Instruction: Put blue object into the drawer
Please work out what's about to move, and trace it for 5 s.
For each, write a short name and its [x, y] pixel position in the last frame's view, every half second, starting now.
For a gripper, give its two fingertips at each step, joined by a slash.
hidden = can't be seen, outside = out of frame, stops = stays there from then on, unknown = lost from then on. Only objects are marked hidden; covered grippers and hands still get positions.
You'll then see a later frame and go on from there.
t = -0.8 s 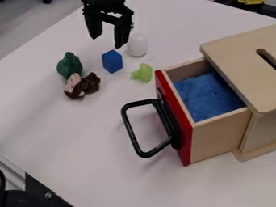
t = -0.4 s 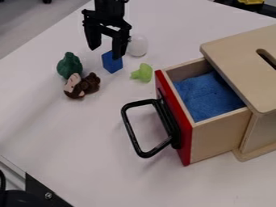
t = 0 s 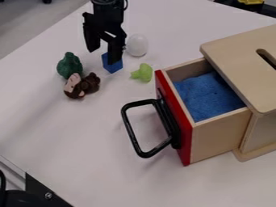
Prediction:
blue cube: [112, 61] [112, 61] [111, 61] [108, 53] [121, 39] [158, 48] [195, 72] [209, 84] [207, 88] [205, 92] [204, 95]
black gripper: [93, 51]/[112, 64] [101, 56]/[118, 69] [104, 59]/[118, 70] [102, 51]/[115, 62] [113, 38]/[128, 51] [150, 46]/[164, 62] [186, 68]/[199, 85] [198, 73]/[214, 92] [196, 67]/[214, 88] [193, 60]/[214, 85] [191, 57]/[214, 83]

